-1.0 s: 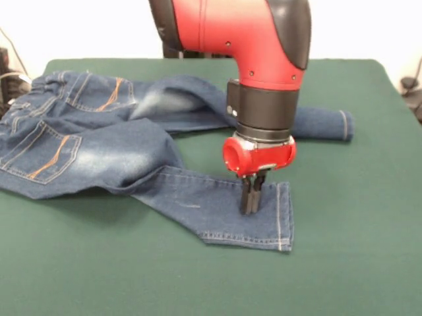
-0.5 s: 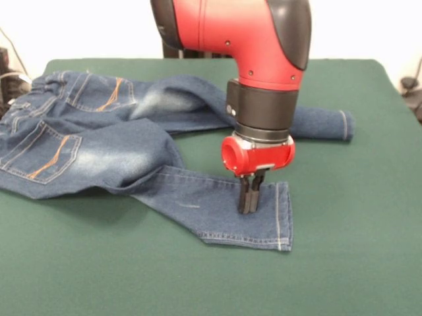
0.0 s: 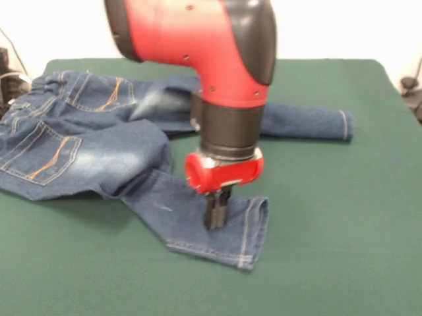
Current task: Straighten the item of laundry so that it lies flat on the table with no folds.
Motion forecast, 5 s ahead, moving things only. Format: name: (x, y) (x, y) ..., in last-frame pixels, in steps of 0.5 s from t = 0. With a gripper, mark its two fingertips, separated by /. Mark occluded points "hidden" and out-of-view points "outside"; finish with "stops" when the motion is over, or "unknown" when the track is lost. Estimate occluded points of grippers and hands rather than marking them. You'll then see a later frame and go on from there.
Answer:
gripper: (221, 225)/(221, 225) (179, 247)/(179, 247) (176, 251)/(176, 251) (177, 250)/(177, 250) (182, 243)/(182, 243) (198, 229)/(198, 229) (214, 214)/(214, 214) (226, 204)/(226, 204) (231, 196)/(231, 196) (246, 195)/(246, 195) (273, 192)/(273, 192)

